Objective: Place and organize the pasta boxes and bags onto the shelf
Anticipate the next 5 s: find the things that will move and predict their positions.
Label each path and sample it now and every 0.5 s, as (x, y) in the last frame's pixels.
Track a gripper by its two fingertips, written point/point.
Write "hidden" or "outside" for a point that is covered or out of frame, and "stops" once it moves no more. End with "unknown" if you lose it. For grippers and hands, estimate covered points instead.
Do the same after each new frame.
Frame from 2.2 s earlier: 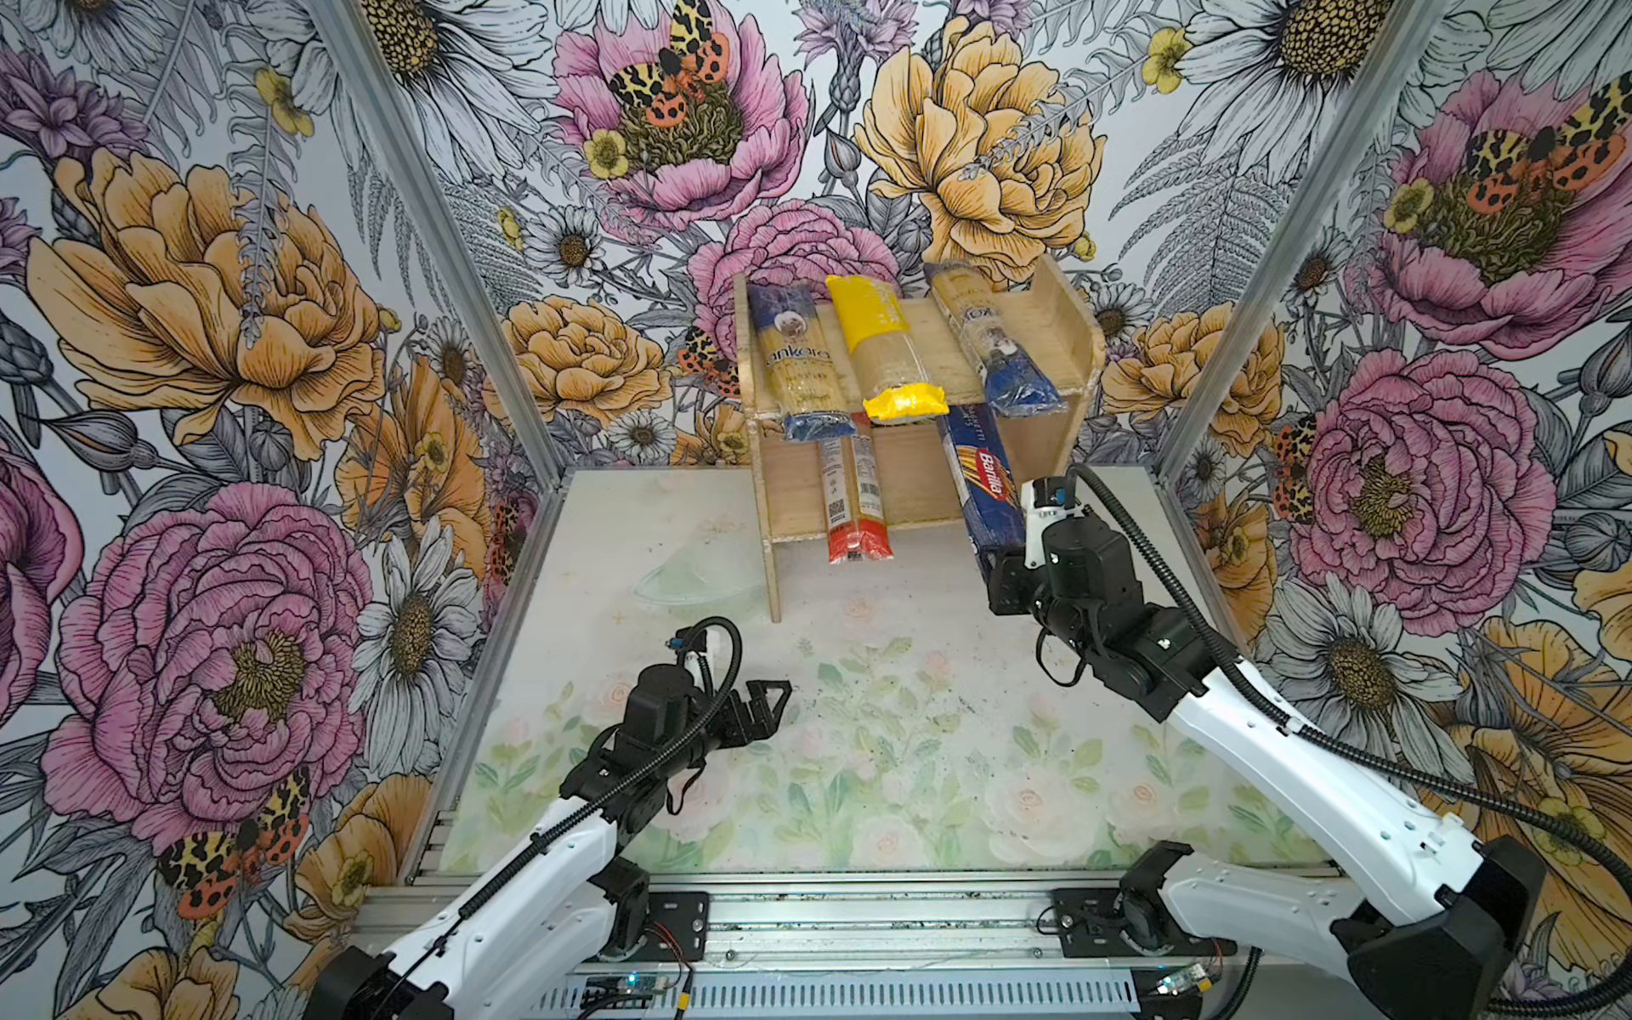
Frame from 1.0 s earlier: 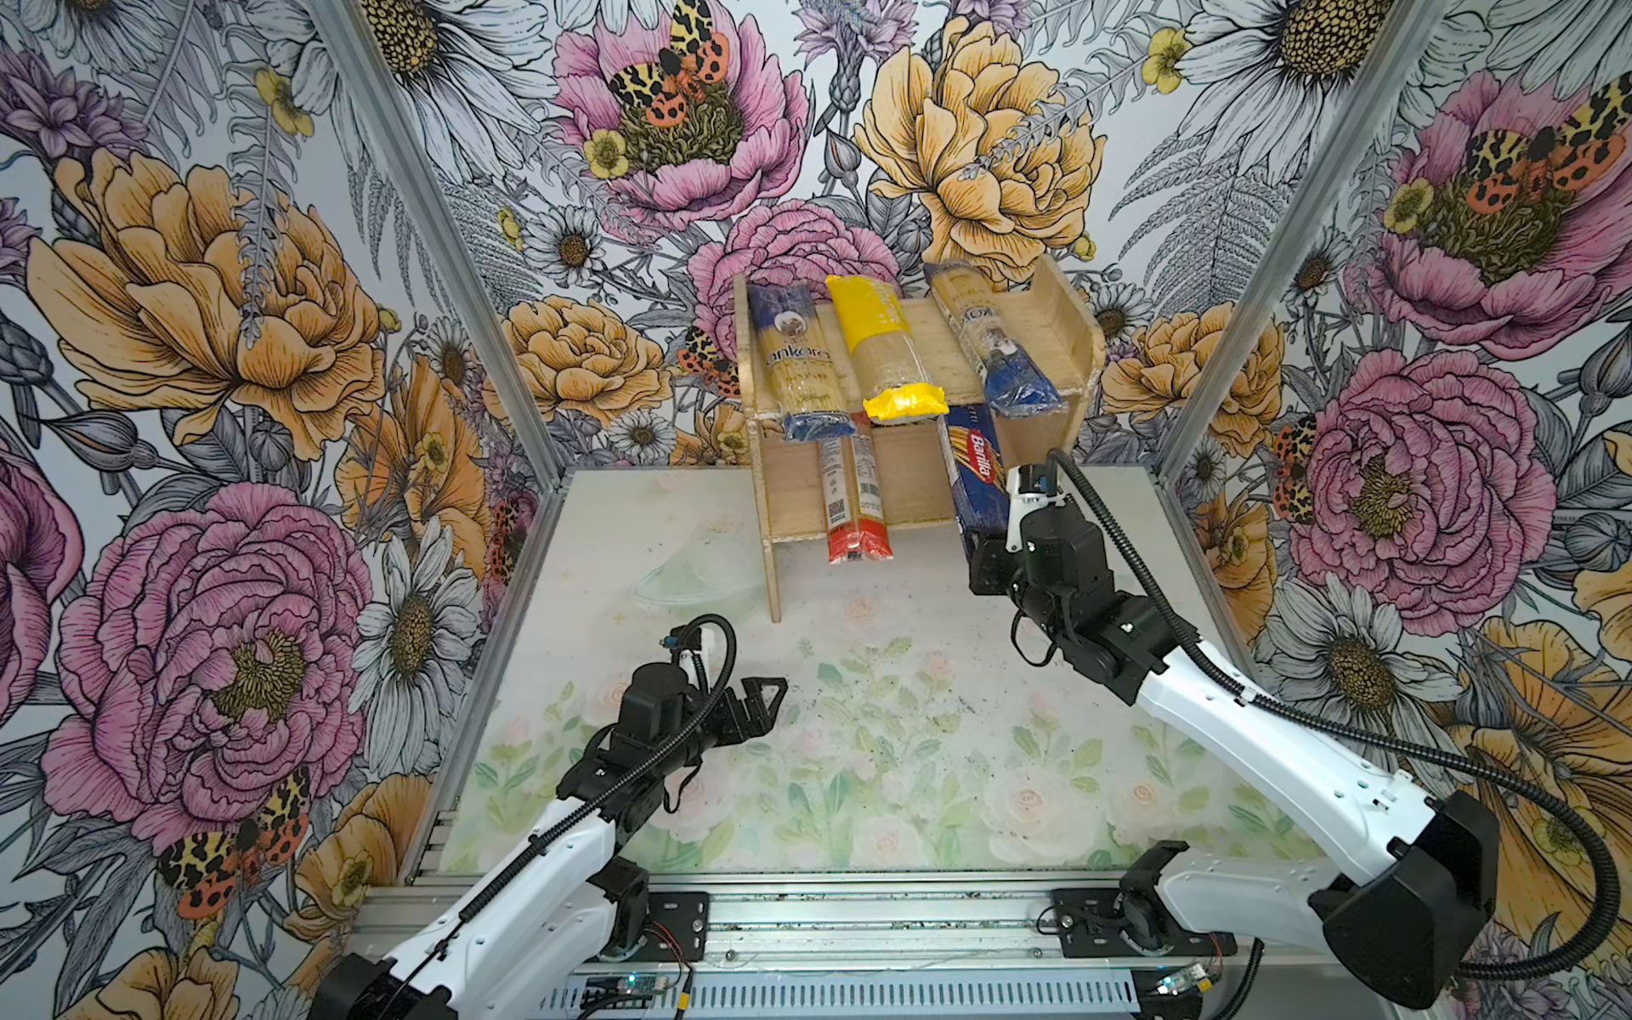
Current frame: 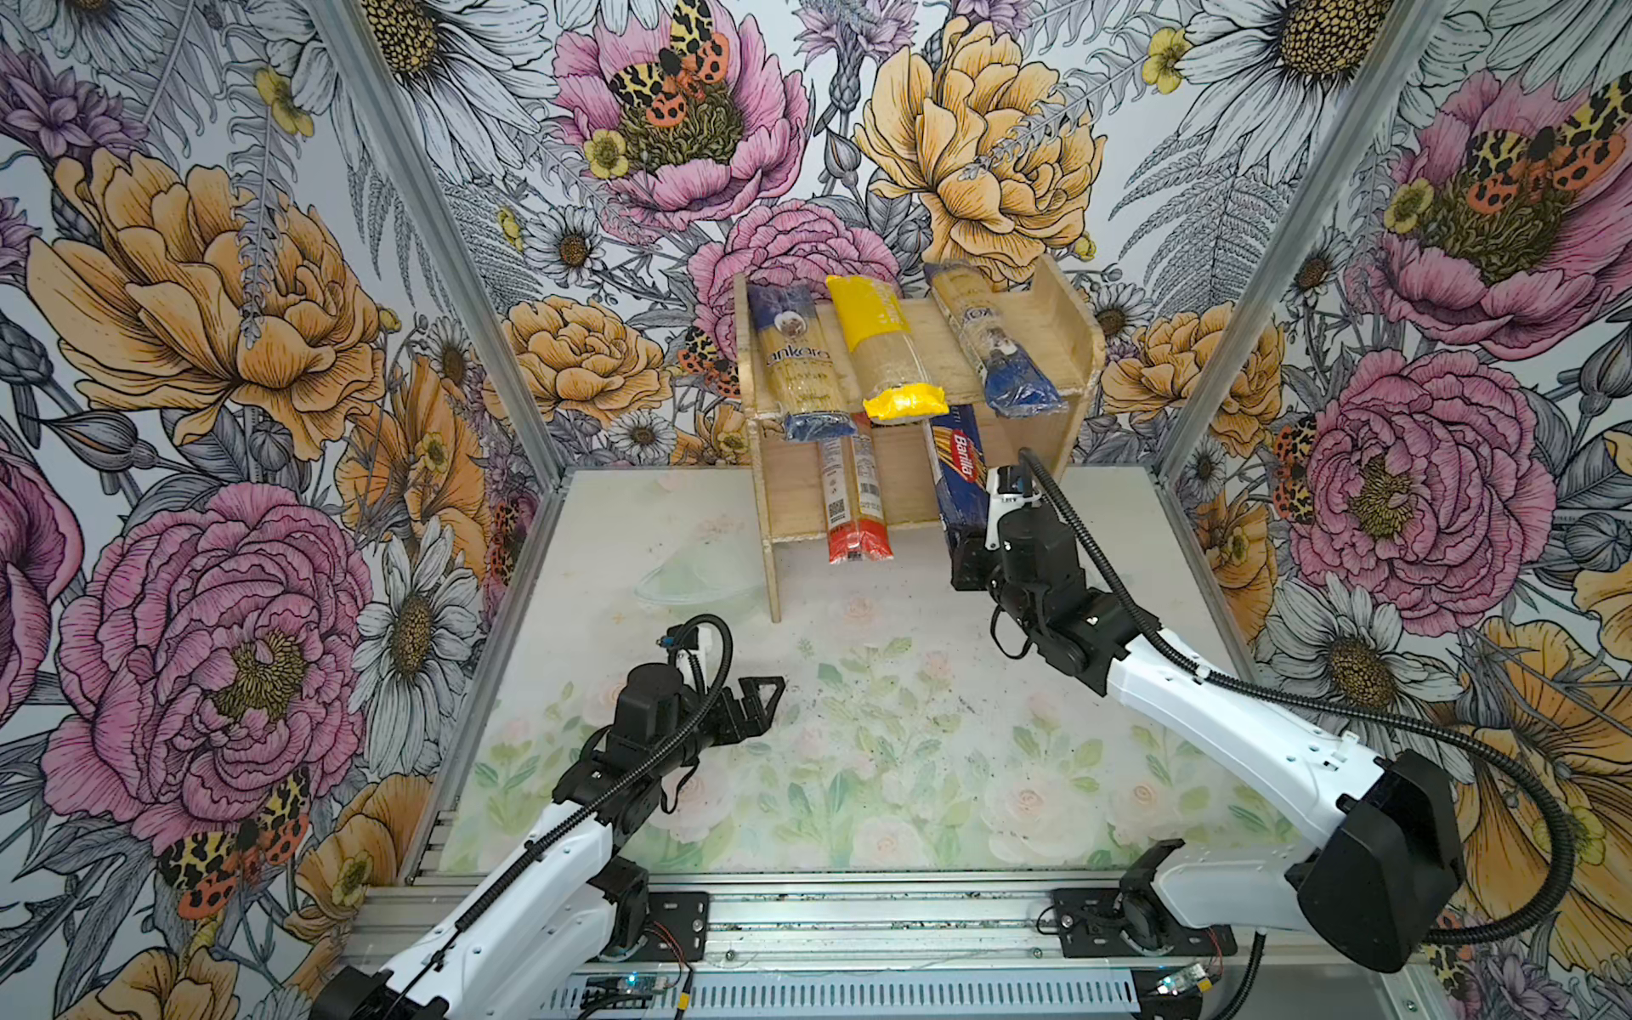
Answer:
right gripper: (946, 528)/(989, 523) (940, 532)/(981, 527) (936, 527)/(976, 522) (935, 525)/(974, 520) (932, 524)/(971, 518) (930, 522)/(969, 517) (930, 520)/(970, 515) (929, 519)/(971, 514) (930, 520)/(977, 514) (954, 542)/(1002, 532) (977, 564)/(1028, 550)

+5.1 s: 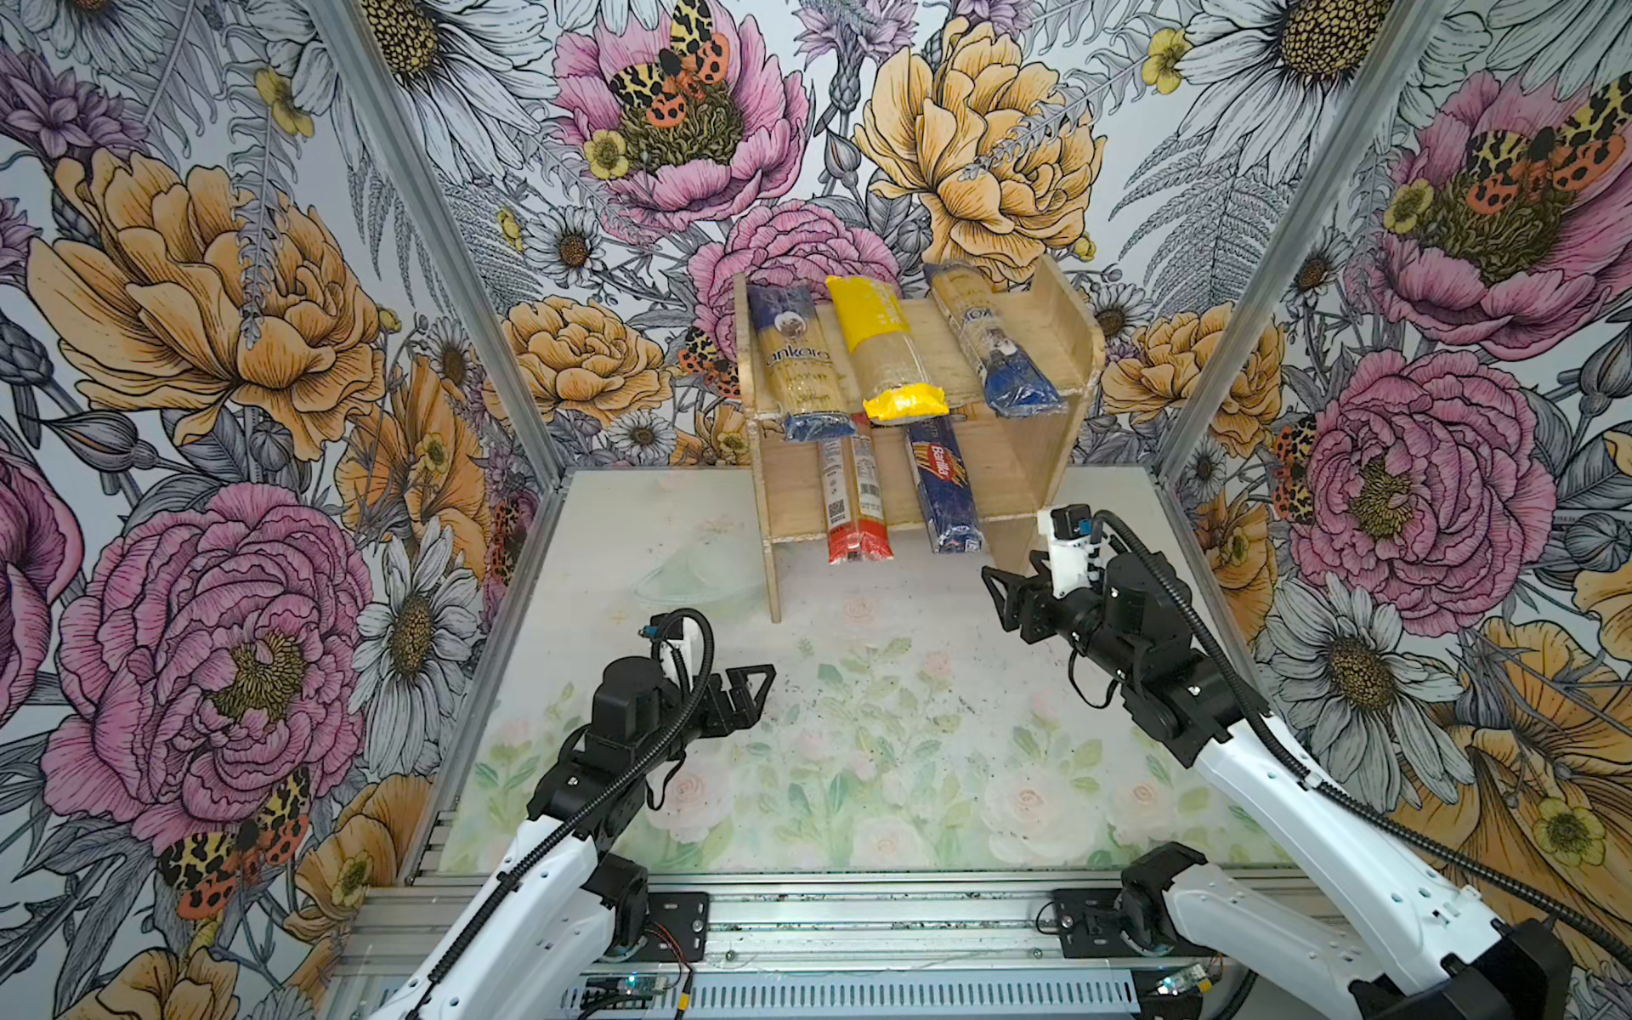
left gripper: (729, 671)/(773, 668) (732, 625)/(778, 620) (711, 589)/(747, 581) (671, 593)/(705, 585) (650, 588)/(681, 580) stops
right gripper: (982, 569)/(1033, 553) (997, 594)/(1048, 576) (1012, 599)/(1061, 584) (1022, 592)/(1065, 584) (1034, 585)/(1072, 583) (1042, 591)/(1077, 590) (1051, 581)/(1084, 584) stops

